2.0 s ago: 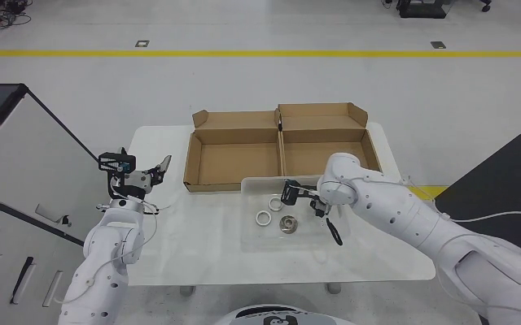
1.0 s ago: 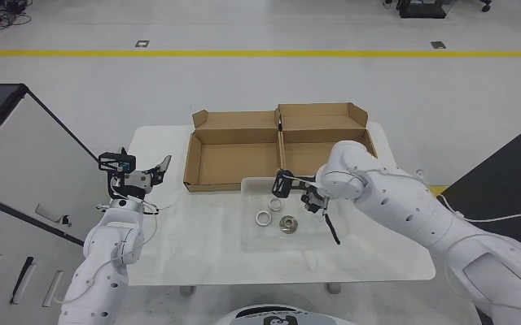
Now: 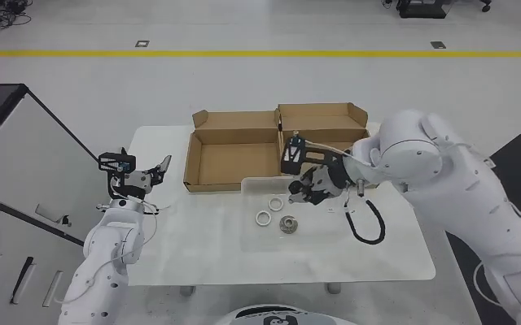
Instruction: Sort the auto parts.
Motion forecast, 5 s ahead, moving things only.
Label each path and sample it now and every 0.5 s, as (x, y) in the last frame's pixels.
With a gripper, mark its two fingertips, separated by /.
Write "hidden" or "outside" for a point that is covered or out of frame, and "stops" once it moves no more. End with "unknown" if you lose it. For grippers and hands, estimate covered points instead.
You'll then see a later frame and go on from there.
small silver bolt: (291, 201) (300, 181) (298, 170) (313, 170) (326, 182) (347, 185) (394, 185) (355, 206) (389, 203) (385, 193) (356, 192)
robot's right gripper: (293, 194)/(293, 194) (301, 177)/(301, 176) (299, 162)/(299, 162) (310, 161)/(309, 160) (322, 174)/(322, 173) (324, 173)/(323, 172) (384, 171)/(383, 170) (331, 192)/(330, 191) (407, 183)/(405, 182) (330, 179)/(329, 178) (373, 174)/(372, 173)

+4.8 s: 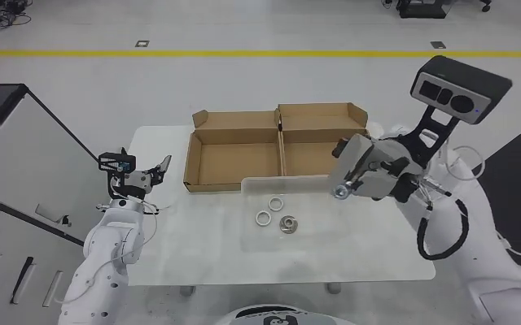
small silver bolt: (343, 191) (375, 193) (394, 194) (394, 194) (374, 182) (352, 168) (341, 141) (338, 113) (325, 113) (325, 119) (324, 125)
robot's right gripper: (335, 177)/(334, 177) (380, 179)/(379, 178) (380, 179)/(379, 178) (380, 179)/(379, 178) (363, 168)/(362, 168) (363, 169)/(362, 168) (331, 128)/(331, 128) (342, 105)/(342, 105) (327, 111)/(327, 110) (327, 110)/(327, 109) (324, 118)/(324, 118)

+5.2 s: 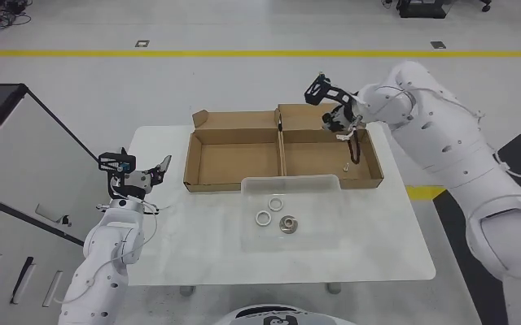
small silver bolt: (324, 127) hidden hidden hidden hidden hidden hidden hidden (331, 167) stops
robot's right gripper: (327, 125)/(327, 125) (330, 129)/(331, 129) (335, 133)/(335, 133) (333, 142)/(334, 142) (332, 152)/(332, 152) (331, 158)/(332, 158) (332, 162)/(333, 162) (328, 170)/(338, 153) (314, 156)/(330, 126) (309, 144)/(320, 114) (341, 158)/(344, 122)

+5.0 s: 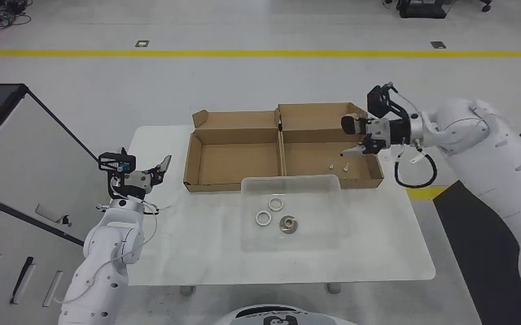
robot's left gripper: (119, 151)/(172, 158) (119, 151)/(172, 158) (119, 151)/(172, 158) (119, 151)/(172, 158) (127, 143)/(180, 157) (192, 134)/(228, 173) (246, 153)/(269, 197) (260, 175)/(281, 219) (262, 176)/(282, 221) (277, 176)/(293, 224) (291, 186)/(302, 234)
robot's right gripper: (341, 158)/(344, 122) (345, 158)/(347, 123) (344, 158)/(346, 122) (360, 148)/(353, 117) stops

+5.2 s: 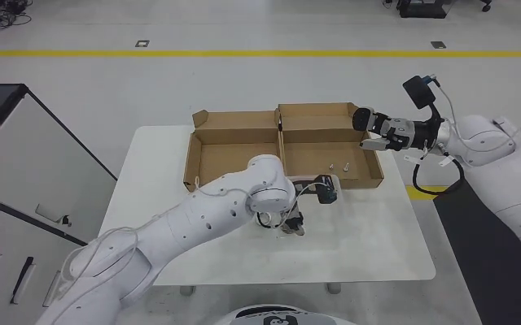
round metal flange: (288, 224) (288, 224) (288, 224) (288, 224) (288, 224) (288, 224) (288, 224) (288, 224) (291, 219) (296, 210) (301, 201)
robot's left gripper: (292, 192)/(301, 237) (290, 207)/(293, 231) (290, 210)/(291, 232) (290, 213)/(292, 235) (289, 212)/(291, 237) (288, 215)/(290, 234) (288, 212)/(290, 233) (288, 220)/(289, 228) (290, 216)/(290, 222) (295, 206)/(295, 212) (302, 196)/(303, 203)

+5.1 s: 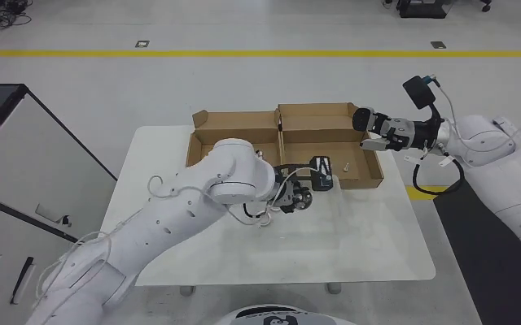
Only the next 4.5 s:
round metal flange: (302, 199) (294, 195) (289, 190) (274, 193) (250, 200) (240, 203) (240, 203) (232, 201) (210, 199) (190, 197)
robot's left gripper: (301, 194)/(302, 201) (290, 191)/(290, 199) (289, 185)/(289, 195) (278, 181)/(279, 193) (238, 197)/(239, 210) (238, 196)/(239, 209) (238, 196)/(239, 209) (238, 195)/(239, 209) (207, 190)/(209, 207) (168, 187)/(170, 207)

